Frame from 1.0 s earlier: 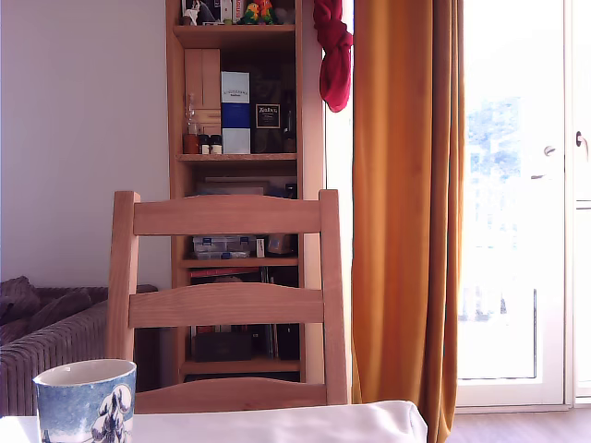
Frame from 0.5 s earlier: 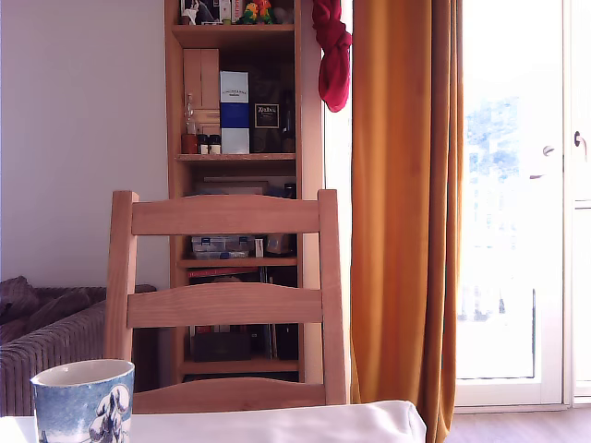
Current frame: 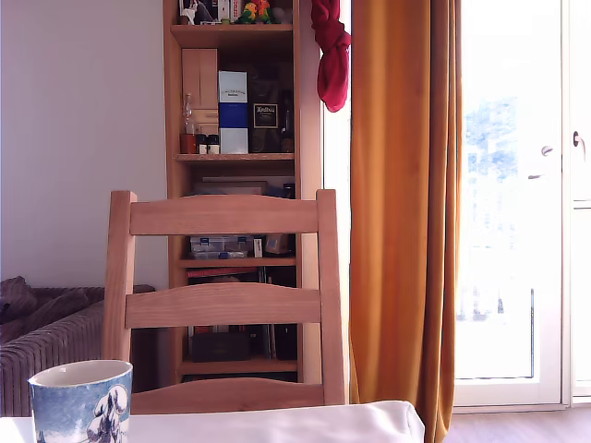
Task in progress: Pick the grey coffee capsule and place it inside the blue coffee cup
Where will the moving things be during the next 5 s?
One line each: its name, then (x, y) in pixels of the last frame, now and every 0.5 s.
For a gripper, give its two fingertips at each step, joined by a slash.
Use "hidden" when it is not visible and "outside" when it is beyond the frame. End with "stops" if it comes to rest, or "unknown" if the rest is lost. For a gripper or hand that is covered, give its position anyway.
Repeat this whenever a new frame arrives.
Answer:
grey coffee capsule: hidden hidden hidden hidden hidden hidden hidden (77, 318) (71, 384) hidden hidden
gripper: outside outside outside outside outside outside outside (59, 315)/(89, 305) (62, 339)/(102, 327) (64, 328)/(87, 324) (16, 215)/(16, 215)

